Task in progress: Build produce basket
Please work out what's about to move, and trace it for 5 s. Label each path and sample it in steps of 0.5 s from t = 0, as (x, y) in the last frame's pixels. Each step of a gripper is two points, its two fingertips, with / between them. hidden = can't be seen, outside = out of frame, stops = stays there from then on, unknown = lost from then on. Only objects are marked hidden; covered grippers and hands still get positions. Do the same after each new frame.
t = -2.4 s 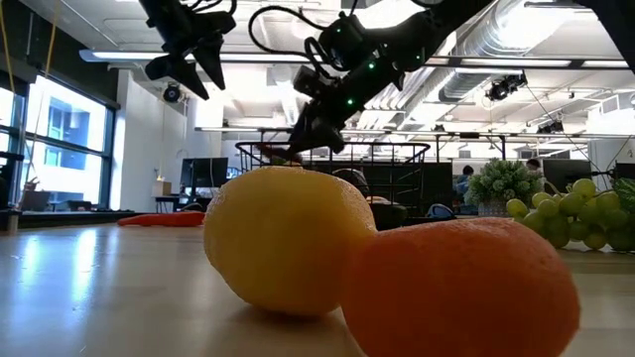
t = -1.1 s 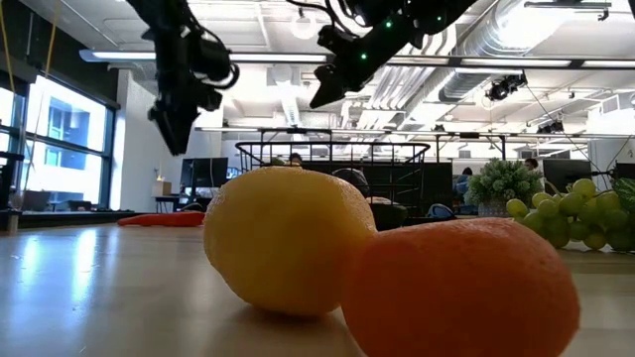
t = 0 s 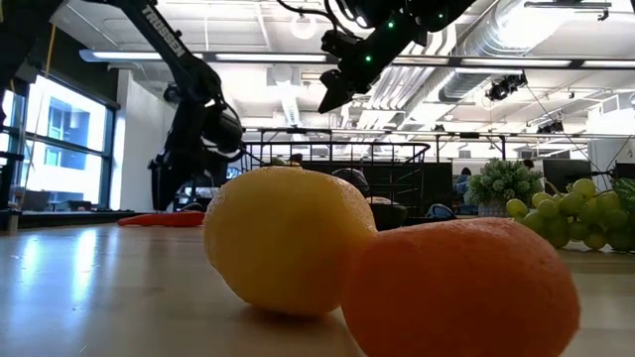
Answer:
orange carrot: (167, 219) (167, 219) (167, 219) (169, 216) (178, 199) (187, 181) (221, 114) (269, 72) (269, 94) (267, 123) (269, 140)
robot's left gripper: (155, 207)/(160, 208) (152, 213)/(156, 214) (157, 214)/(161, 216) (154, 220)/(156, 222) (151, 218)/(152, 218) (177, 185)/(178, 185) (218, 121)/(220, 120) (268, 81)/(269, 80) (270, 105)/(271, 103) (268, 131)/(269, 130) (264, 154)/(273, 149)
robot's right gripper: (322, 110)/(329, 105) (322, 110)/(329, 105) (321, 109)/(329, 105) (323, 108)/(331, 104) (323, 103)/(333, 100) (336, 91)/(347, 90) (344, 89)/(354, 88) (348, 91)/(359, 91) (370, 93)/(381, 93) (374, 95)/(385, 95) (381, 101)/(392, 102)

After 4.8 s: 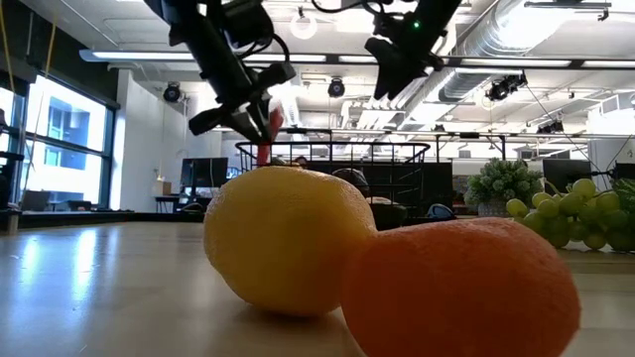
orange carrot: (269, 136) (268, 145) (267, 155) stops
green grape bunch: (582, 215) (582, 215) (582, 215) (582, 215) (582, 215) (583, 215) (585, 215) (586, 215) (573, 206) (485, 131) (413, 82)
robot's left gripper: (266, 147)/(271, 143) (262, 152)/(276, 144) (280, 125)/(291, 118) (271, 91)/(279, 84) (266, 85)/(274, 77) (266, 85)/(274, 77) (266, 85)/(274, 77) (266, 85)/(274, 77) (266, 85)/(274, 77) (267, 85)/(274, 77) (260, 90)/(267, 83)
robot's right gripper: (377, 98)/(388, 98) (390, 108)/(401, 108) (403, 116)/(414, 118) (437, 110)/(449, 120) (484, 100)/(494, 111) (525, 110)/(531, 121) (553, 162)/(558, 168) (590, 221)/(598, 225) (587, 213)/(587, 213) (480, 129)/(480, 129) (409, 75)/(409, 75)

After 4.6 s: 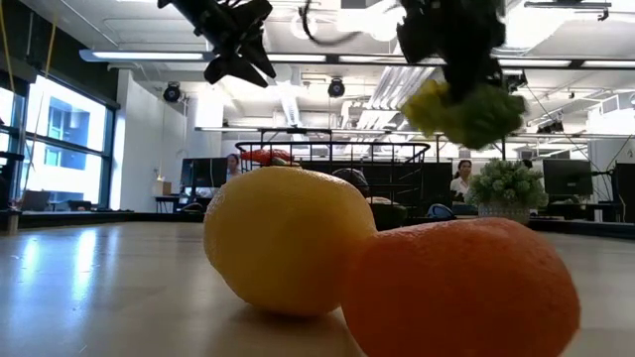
green grape bunch: (463, 113) (401, 74) (380, 77) (370, 119) (367, 150) (367, 160) (372, 163) (378, 169) (378, 179) (378, 189) (378, 195)
robot's left gripper: (267, 85)/(273, 77) (259, 91)/(267, 83) (259, 90)/(268, 80) (265, 81)/(274, 70) (267, 77)/(277, 65) (267, 77)/(276, 65) (256, 83)/(266, 72) (256, 83)/(266, 72) (256, 82)/(266, 70) (246, 84)/(256, 72) (197, 79)/(205, 66)
robot's right gripper: (459, 111)/(459, 112) (401, 72)/(401, 72) (381, 76)/(381, 76) (374, 115)/(373, 114) (370, 148)/(368, 147) (374, 153)/(366, 148) (388, 156)/(378, 151) (387, 159)/(380, 155) (378, 156)/(372, 151) (377, 157)/(372, 152) (376, 142)/(375, 138)

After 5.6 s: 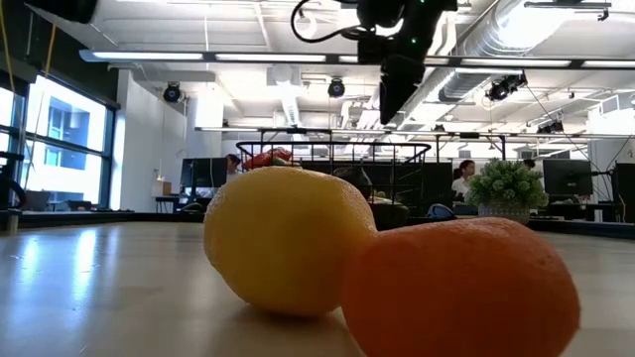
red grape bunch: hidden hidden hidden hidden hidden hidden hidden hidden (5, 134) (94, 68) (203, 79)
robot's left gripper: (71, 20)/outside outside outside outside outside outside outside outside outside (98, 50)/(98, 50) (219, 72)/(219, 72)
robot's right gripper: (383, 123)/(383, 123) (394, 124)/(395, 125) (391, 116)/(391, 119) (393, 106)/(390, 110) (392, 105)/(391, 110) (393, 106)/(392, 110) (396, 106)/(394, 111) (396, 107)/(395, 111) (395, 111)/(395, 115) (395, 118)/(398, 121) (390, 105)/(396, 109)

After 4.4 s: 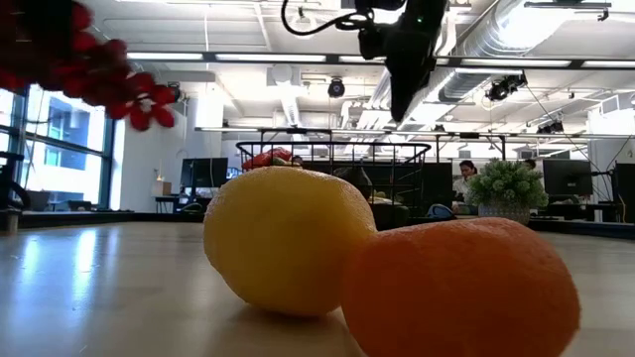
red grape bunch: (71, 65) (184, 76) (280, 87) (298, 101) (317, 115) (332, 135) (335, 160) (331, 175) (330, 182) stops
robot's left gripper: (60, 55)/(60, 55) (200, 66)/(200, 66) (286, 74)/(286, 74) (308, 74)/(308, 74) (312, 102)/(312, 102) (330, 126)/(330, 126) (324, 154)/(325, 154) (324, 152)/(325, 154) (312, 143)/(314, 148) (298, 100)/(301, 102) (293, 88)/(295, 89)
robot's right gripper: (395, 117)/(397, 120) (391, 107)/(397, 111) (391, 109)/(398, 111) (391, 110)/(399, 112) (386, 106)/(399, 113) (393, 108)/(410, 115) (394, 104)/(413, 111) (391, 97)/(411, 105) (398, 90)/(418, 99) (421, 73)/(442, 84) (491, 75)/(517, 85)

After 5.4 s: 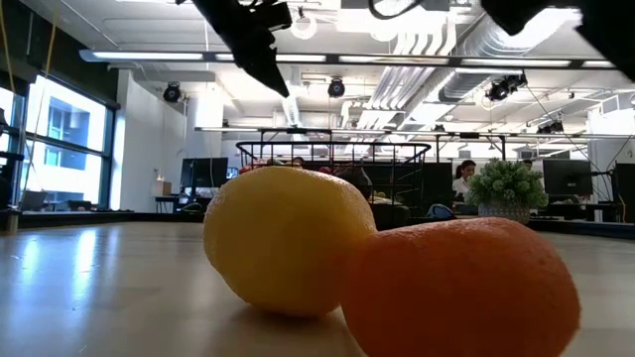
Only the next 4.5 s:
green lime: hidden hidden hidden hidden hidden hidden hidden (566, 202) (426, 133) (370, 87)
robot's left gripper: (287, 94)/(288, 95) (289, 91)/(293, 89) (247, 108)/(254, 102) (240, 102)/(246, 94) (240, 101)/(247, 92) (240, 101)/(247, 92) (241, 106)/(248, 99) (245, 115)/(248, 109) (247, 116)/(246, 111) (247, 119)/(245, 115)
robot's right gripper: (628, 66)/outside outside outside outside outside outside outside (578, 213)/(558, 215) (420, 130)/(425, 144) (359, 77)/(365, 89)

